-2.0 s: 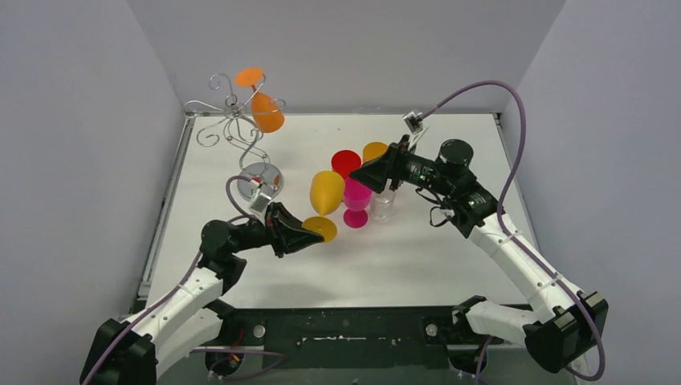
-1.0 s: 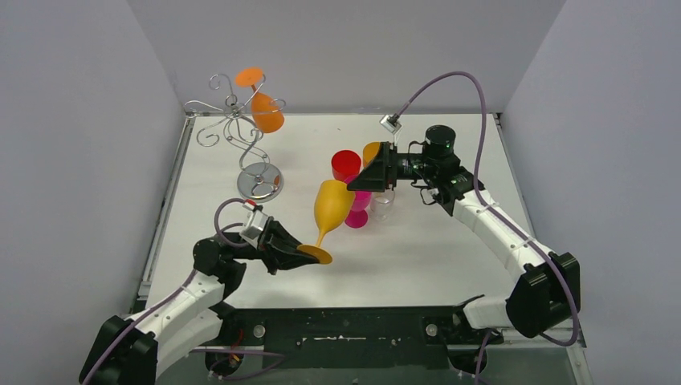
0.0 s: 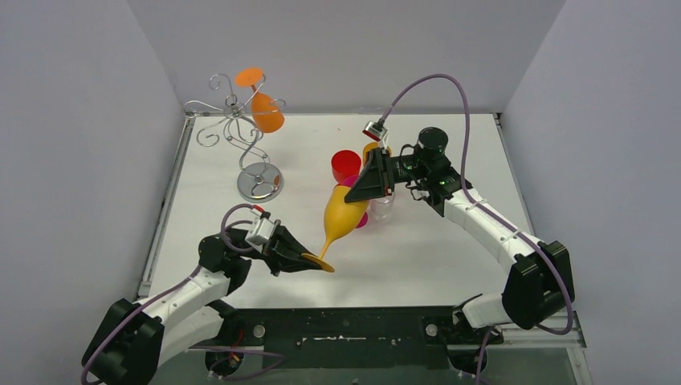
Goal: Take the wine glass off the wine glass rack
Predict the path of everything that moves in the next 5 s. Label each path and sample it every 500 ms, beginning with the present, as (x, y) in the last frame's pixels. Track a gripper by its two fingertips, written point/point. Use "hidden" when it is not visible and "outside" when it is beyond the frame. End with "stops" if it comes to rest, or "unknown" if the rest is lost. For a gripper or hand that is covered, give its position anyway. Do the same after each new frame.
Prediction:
yellow wine glass: (339, 220) (341, 220) (342, 220) (346, 220) (357, 221) (372, 219) (389, 214) (394, 216) stops
robot's left gripper: (323, 263)/(323, 265) (324, 263)/(323, 266) (327, 251)/(324, 266) (320, 234)/(321, 258) (305, 212)/(319, 238) (293, 202)/(313, 218) (283, 198)/(307, 209) (284, 199)/(307, 209) (282, 201)/(307, 209) (281, 201)/(306, 209) (273, 198)/(299, 202)
robot's right gripper: (344, 199)/(343, 199) (345, 200)/(344, 200) (343, 202)/(342, 202) (343, 207)/(343, 207) (339, 219)/(341, 218) (363, 216)/(366, 214) (378, 210)/(380, 209) (384, 209)/(387, 208) (383, 212)/(386, 211) (379, 212)/(383, 211) (365, 201)/(380, 197)

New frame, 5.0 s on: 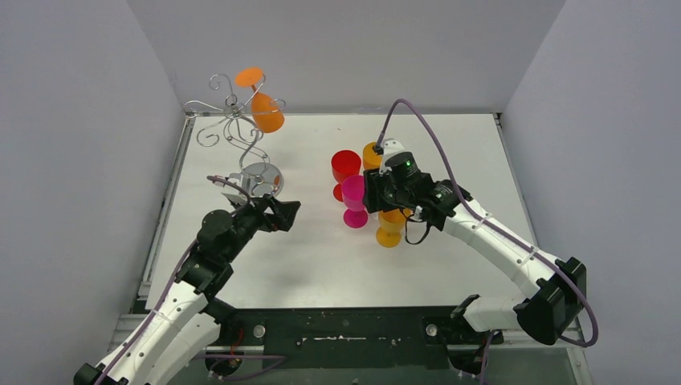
orange wine glass: (263, 104) (263, 104) (263, 104) (263, 104) (263, 104) (263, 104) (265, 107) (268, 114) (269, 123) (271, 130) (270, 131)
robot's left gripper: (271, 197)/(299, 201) (273, 202)/(300, 202) (285, 196)/(312, 197) (293, 172)/(318, 175) (308, 142)/(336, 145) (298, 122)/(332, 125) (275, 126)/(308, 128) (255, 135)/(289, 135) (238, 145)/(273, 146) (230, 150)/(264, 152) (243, 131)/(273, 135)
robot's right gripper: (364, 201)/(379, 197) (360, 200)/(377, 196) (362, 196)/(380, 192) (356, 175)/(376, 172) (358, 173)/(379, 171) (359, 176)/(379, 175) (359, 179)/(379, 178) stops

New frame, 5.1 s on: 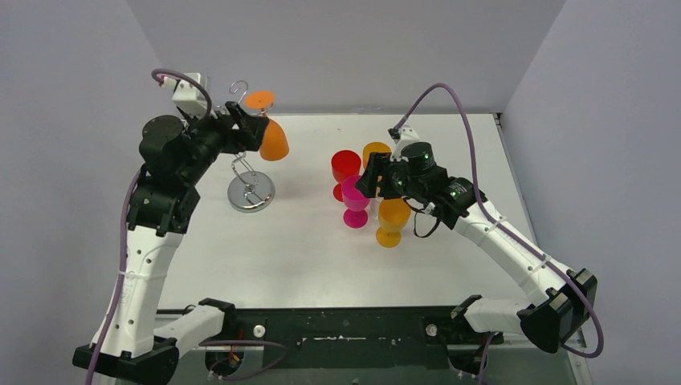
orange wine glass: (270, 131) (271, 130) (272, 130) (276, 127) (277, 125) (273, 127) (272, 127) (266, 123) (258, 118) (267, 120) (264, 122)
robot's left gripper: (237, 116)/(266, 118) (243, 106)/(262, 100) (244, 106)/(263, 99) (246, 101)/(262, 94) (243, 106)/(262, 96) (241, 107)/(261, 97) (247, 106)/(260, 98) (253, 103)/(256, 100) (250, 97)/(251, 96) (258, 100)/(259, 99) (254, 102)/(255, 101)

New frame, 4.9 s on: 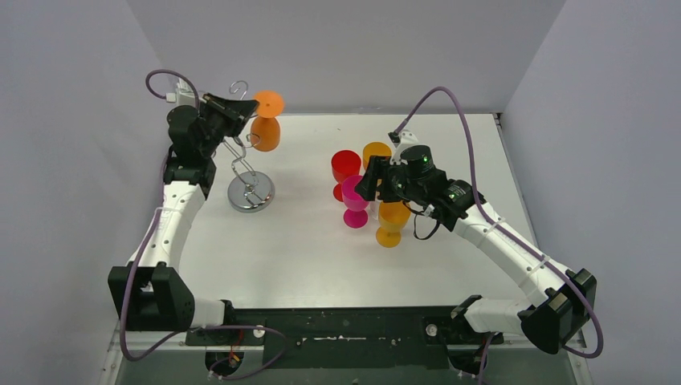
orange wine glass: (266, 122) (255, 123) (261, 118) (278, 108) (295, 98) (312, 112) (321, 144) (323, 176) (323, 181) (328, 177) (328, 177)
robot's left gripper: (256, 102)/(256, 101) (249, 105)/(250, 104) (239, 93)/(240, 92) (250, 83)/(250, 82) (282, 79)/(283, 79) (306, 95)/(307, 95) (306, 140)/(306, 141) (312, 173)/(312, 174) (311, 183)/(311, 186) (314, 192)/(316, 200) (324, 201)/(324, 202)
robot's right gripper: (357, 188)/(377, 187) (357, 189)/(377, 189) (357, 189)/(377, 189) (357, 190)/(378, 189) (359, 187)/(379, 186) (361, 186)/(380, 183) (351, 182)/(364, 174) (330, 196)/(335, 189) (330, 196)/(331, 195) stops

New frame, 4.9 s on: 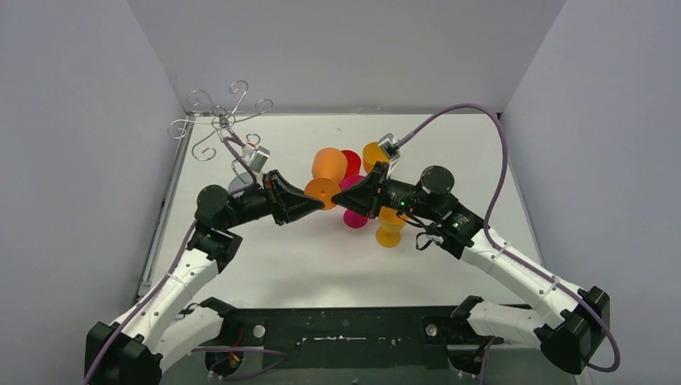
orange wine glass: (328, 177) (326, 183) (323, 192) (324, 207) (330, 215) (335, 220) (338, 224) (339, 224) (340, 218) (347, 236) (357, 230)
robot's left gripper: (324, 200)/(324, 202) (326, 209)/(326, 210) (321, 222)/(321, 224) (317, 250)/(317, 251) (320, 259)/(319, 261) (318, 264)/(318, 266) (319, 266)/(318, 268) (318, 266)/(317, 270) (313, 226)/(317, 259) (286, 201)/(308, 216) (277, 201)/(303, 206)
robot's right gripper: (332, 197)/(333, 195) (331, 199)/(333, 195) (331, 196)/(341, 185) (352, 172)/(362, 166) (344, 185)/(347, 184) (340, 196)/(339, 195) (342, 200)/(342, 200) (341, 203)/(340, 202) (338, 201)/(339, 200) (333, 237)/(334, 235) (342, 229)/(345, 227)

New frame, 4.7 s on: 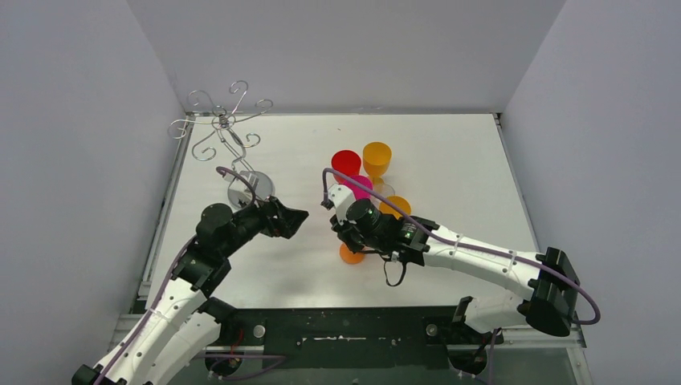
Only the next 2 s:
robot's left gripper: (283, 205)/(307, 211) (273, 197)/(300, 202) (273, 194)/(300, 198) (254, 194)/(287, 196) (247, 197)/(280, 197)
robot's right gripper: (340, 234)/(342, 232) (342, 229)/(347, 224) (333, 220)/(357, 202) (419, 158)/(453, 164) (421, 166)/(456, 173)

